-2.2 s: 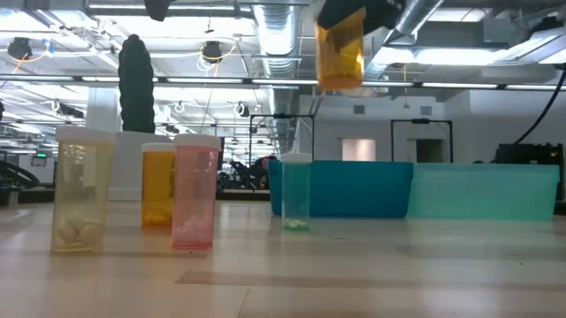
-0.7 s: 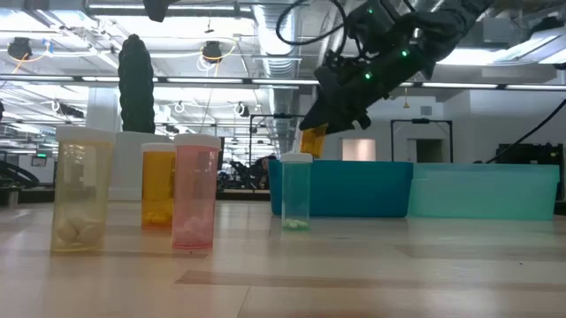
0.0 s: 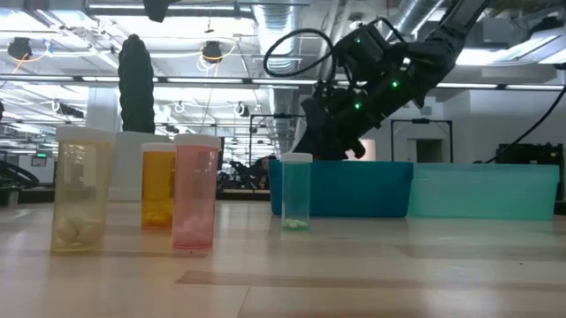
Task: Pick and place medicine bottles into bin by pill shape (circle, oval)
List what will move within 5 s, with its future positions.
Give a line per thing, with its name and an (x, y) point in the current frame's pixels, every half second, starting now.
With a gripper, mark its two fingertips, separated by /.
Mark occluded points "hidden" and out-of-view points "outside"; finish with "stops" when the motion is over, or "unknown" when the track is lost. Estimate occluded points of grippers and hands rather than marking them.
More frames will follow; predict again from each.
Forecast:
robot's right gripper: (289, 161)/(303, 166) (291, 169)/(304, 174) (293, 173)/(307, 177) (293, 173)/(309, 177) (294, 140)/(310, 144) (360, 19)/(368, 44) (344, 56)/(358, 86) (263, 125)/(292, 144) (265, 158)/(293, 170) (267, 165)/(290, 176) (277, 172)/(289, 177)

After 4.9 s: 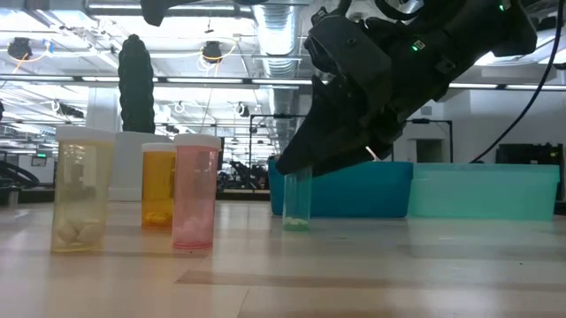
green pill bottle: (297, 193) (299, 158) (368, 78) (428, 62) (450, 119) (430, 148) hidden hidden hidden hidden hidden
robot's left gripper: outside outside outside outside outside outside (207, 6)/outside stops
robot's right gripper: (276, 172)/(290, 178) (278, 149)/(288, 156) (354, 52)/(359, 60) (418, 46)/(424, 49) (444, 110)/(452, 113) (418, 136)/(427, 138) (415, 168)/(425, 168) (414, 183)/(425, 183) (412, 185)/(423, 185) (408, 187)/(422, 186) (405, 186)/(419, 186)

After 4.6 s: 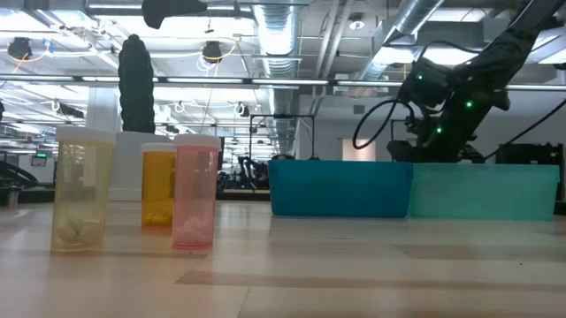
robot's right gripper: (407, 187)/(420, 186) (404, 186)/(420, 186) (397, 168)/(417, 170) (358, 82)/(370, 94) (305, 41)/(315, 66) (231, 24)/(250, 65) (137, 75)/(179, 109) (162, 123)/(201, 144) (167, 135)/(203, 152) (173, 148)/(203, 161) (181, 154)/(202, 163)

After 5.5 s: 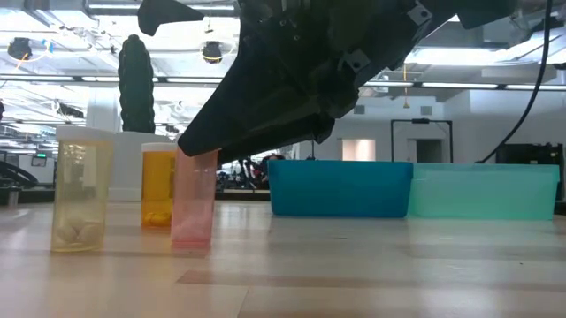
pink pill bottle: (195, 190) (242, 109) (296, 52) (343, 98) (389, 145) (417, 173) hidden hidden hidden hidden hidden
robot's right gripper: (182, 152)/(197, 159) (186, 80)/(200, 96) (307, 18)/(311, 30) (389, 92)/(394, 96) (408, 148)/(416, 150) (404, 163)/(411, 164) (404, 176)/(411, 176) (405, 178)/(413, 178) (407, 180)/(415, 179) stops

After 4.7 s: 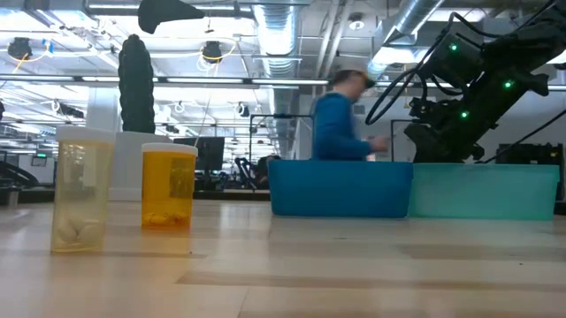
robot's right gripper: (406, 180)/(417, 180) (404, 180)/(418, 180) (398, 175)/(413, 175) (387, 156)/(402, 156) (355, 65)/(366, 74) (320, 6)/(331, 34) outside/(232, 20) outside/(106, 3) outside/(71, 22) outside/(95, 53) (44, 41)/(118, 85)

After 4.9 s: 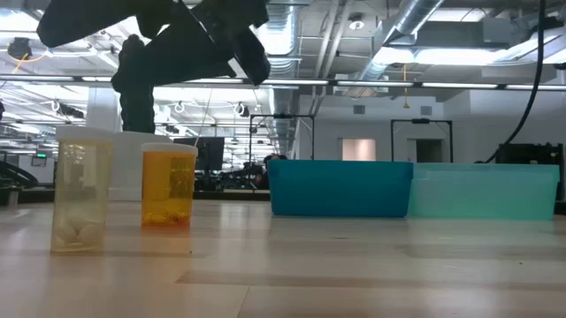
pale yellow pill bottle: (82, 189) (82, 189) (115, 207) (148, 224) stops
amber pill bottle: (169, 186) (169, 186) (169, 186) (169, 186) (169, 186) (169, 186) (169, 186) (156, 187) (135, 187) (123, 187) (123, 187)
robot's right gripper: (41, 39)/(117, 84) (42, 110)/(117, 136) (32, 124)/(111, 148) (84, 93)/(135, 116) (82, 104)/(119, 124) (72, 157)/(110, 165) (53, 194)/(99, 193) (67, 216)/(108, 209) (68, 261)/(104, 246) (18, 155)/(39, 160) (62, 122)/(96, 142)

